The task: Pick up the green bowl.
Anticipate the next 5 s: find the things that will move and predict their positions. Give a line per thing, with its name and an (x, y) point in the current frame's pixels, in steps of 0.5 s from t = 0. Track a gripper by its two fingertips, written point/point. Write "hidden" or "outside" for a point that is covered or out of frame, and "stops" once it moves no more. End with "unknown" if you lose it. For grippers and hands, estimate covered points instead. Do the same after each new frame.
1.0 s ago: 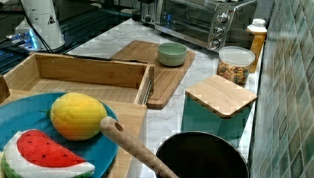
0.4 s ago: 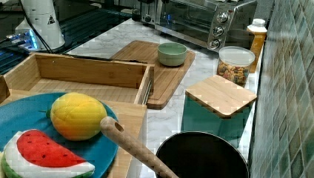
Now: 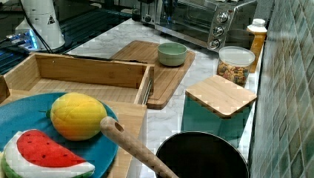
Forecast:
green bowl: (172, 54) (172, 54) (172, 54) (172, 54) (172, 54) (172, 54) (172, 54) (172, 54) (172, 54) (166, 48) (166, 34)
robot gripper: outside outside (152, 25)/(166, 31) (151, 33)/(169, 37) (150, 41)/(172, 43) (149, 48)/(174, 49) (146, 55)/(170, 53) (149, 58)/(165, 56) (156, 60)/(159, 59) (150, 53)/(153, 52) (149, 38)/(152, 37)

